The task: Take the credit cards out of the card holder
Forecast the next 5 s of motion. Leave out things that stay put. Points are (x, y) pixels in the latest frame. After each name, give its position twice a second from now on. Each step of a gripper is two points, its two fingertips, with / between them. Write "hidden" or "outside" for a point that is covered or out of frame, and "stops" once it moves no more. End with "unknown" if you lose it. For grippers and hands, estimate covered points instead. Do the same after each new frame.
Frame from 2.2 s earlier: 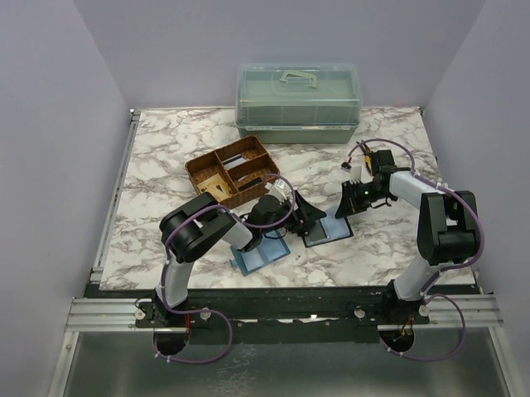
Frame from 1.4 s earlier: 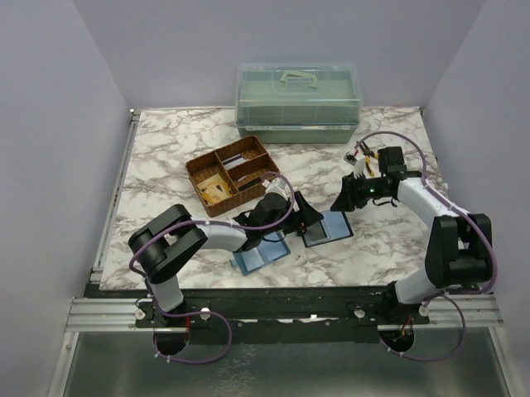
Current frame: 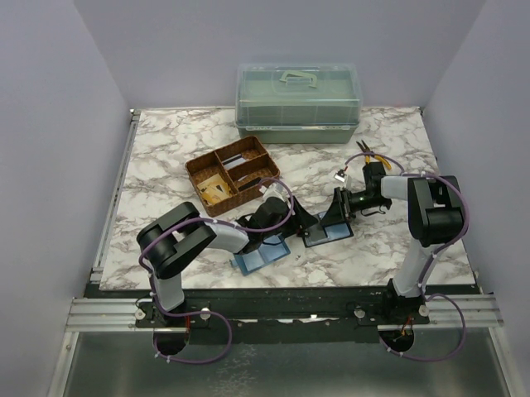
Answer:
black credit card: (315, 232) (316, 232) (317, 231) (319, 228) (319, 226) (319, 225) stops
robot's left gripper: (304, 226)/(317, 220) (307, 227)/(317, 222) (310, 226)/(315, 223) (311, 226)/(315, 224) (310, 226)/(315, 223) (304, 223)/(313, 217) (305, 219)/(315, 210) (310, 218)/(317, 210) stops

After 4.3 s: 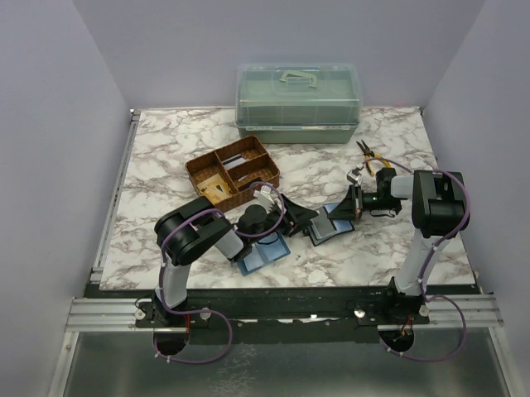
robot's right gripper: (328, 216)/(328, 216) (328, 216)/(328, 216) (328, 216)/(328, 216) (329, 216)/(329, 217) (329, 213)/(329, 216) (335, 205)/(335, 206) (334, 207)/(334, 208) (331, 208)/(331, 209) stops

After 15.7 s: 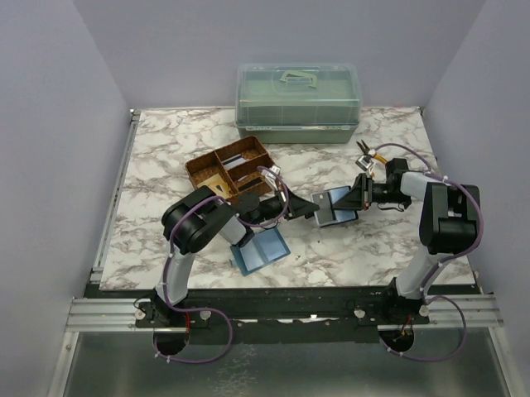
black card holder: (335, 206) (334, 212) (333, 218) (335, 216) (336, 214) stops

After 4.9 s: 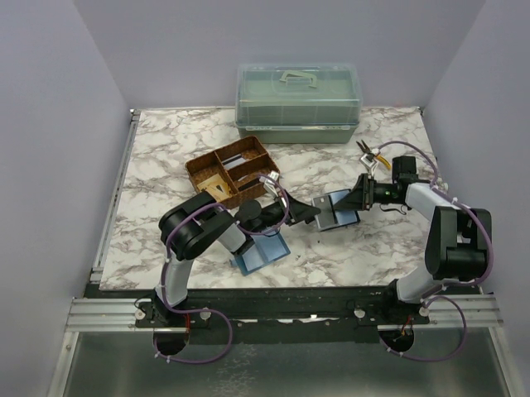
black credit card: (325, 211) (327, 208) (328, 207) (329, 207) (328, 207) (327, 208) (331, 204) (335, 202) (338, 201) (340, 197) (343, 186)
robot's left gripper: (320, 209)/(320, 209) (323, 206)/(323, 206) (325, 205)/(325, 205) (325, 204)/(326, 204) (324, 203)/(324, 203) (322, 203)/(322, 203) (320, 205)/(320, 205) (311, 201)/(311, 201) (311, 204)/(311, 204) (314, 212)/(314, 212) (315, 218)/(315, 218)
robot's right gripper: (334, 206)/(334, 206) (334, 204)/(333, 205) (335, 204)/(334, 204) (335, 203)/(335, 203) (337, 203)/(337, 203) (335, 204)/(335, 204) (336, 205)/(336, 205) (340, 202)/(340, 202) (345, 199)/(345, 199) (347, 200)/(347, 200) (350, 184)/(350, 184)

